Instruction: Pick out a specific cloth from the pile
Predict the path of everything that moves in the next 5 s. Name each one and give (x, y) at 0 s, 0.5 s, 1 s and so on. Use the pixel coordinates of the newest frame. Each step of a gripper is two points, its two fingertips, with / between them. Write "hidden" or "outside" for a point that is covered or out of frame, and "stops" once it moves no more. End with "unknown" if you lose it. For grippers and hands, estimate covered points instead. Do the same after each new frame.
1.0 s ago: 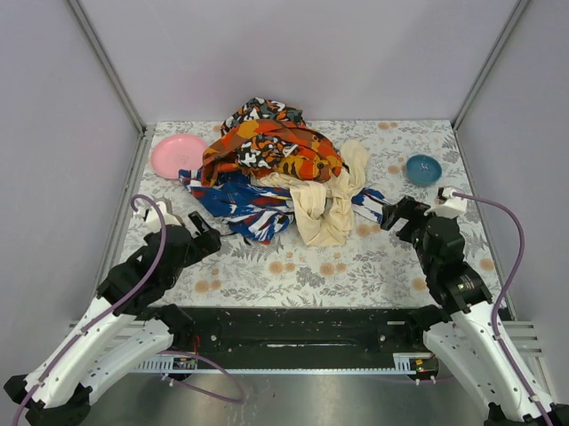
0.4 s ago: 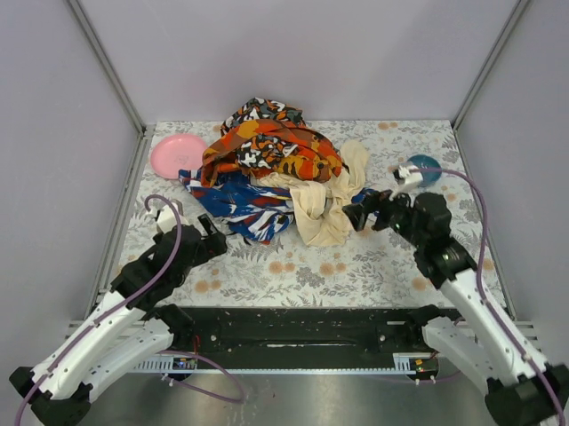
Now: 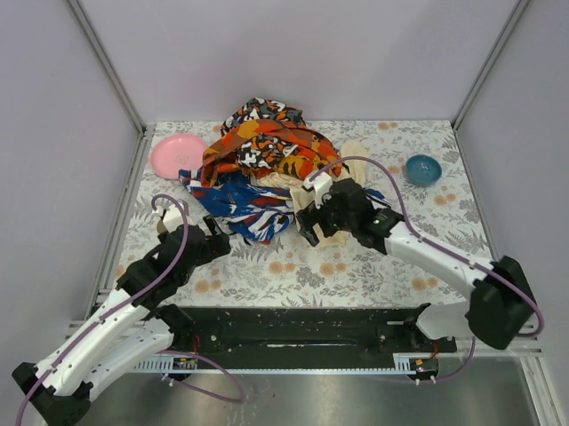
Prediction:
grey cloth: hidden hidden (299, 195) (300, 193) (300, 193) (299, 194) (299, 197) (297, 188) (295, 172) (280, 194) (304, 207)
cream cloth: (324, 197) (324, 188) (317, 158) (319, 156) (321, 157) (321, 157) (322, 159) (325, 162) (327, 165) (332, 172) (334, 172)
blue, white and red patterned cloth: (249, 204) (250, 201) (249, 191) stops
orange and black patterned cloth: (269, 145) (265, 142) (244, 136) (242, 133) (242, 132) (242, 132) (242, 132) (244, 132) (248, 132) (255, 133) (257, 133)
left gripper: (207, 217)/(229, 239) (209, 217)/(230, 238) (217, 215)/(235, 237) (281, 195)/(291, 216) (307, 182)/(323, 185) (300, 197)/(314, 198) (295, 196)/(302, 196) (285, 166)/(288, 169) (276, 125)/(275, 131) (257, 134)/(256, 139) (291, 153)/(290, 158)
right gripper: (300, 222)/(314, 245) (298, 191)/(312, 216) (284, 138)/(293, 158) (286, 131)/(292, 153) (293, 129)/(297, 149) (295, 129)/(298, 149) (296, 129)/(299, 149) (301, 132)/(305, 152) (307, 137)/(312, 157) (301, 143)/(307, 166) (322, 123)/(325, 150)

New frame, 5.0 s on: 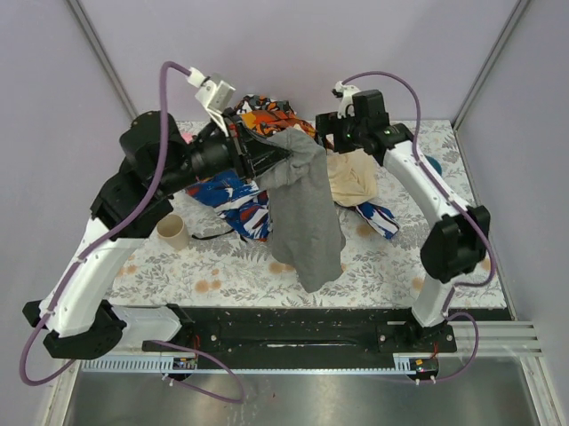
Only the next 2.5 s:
grey cloth: (303, 206) (321, 240) (330, 260) (334, 268) (334, 263) (331, 259)
left gripper: (290, 151)/(289, 156) (319, 195)/(318, 200) (328, 219)/(326, 224) (317, 237)/(314, 241) (319, 225)/(312, 237) (299, 194)/(302, 228)
right gripper: (320, 122)/(324, 148) (362, 165)/(359, 193) (383, 204)/(378, 226) (388, 214)/(382, 235) stops

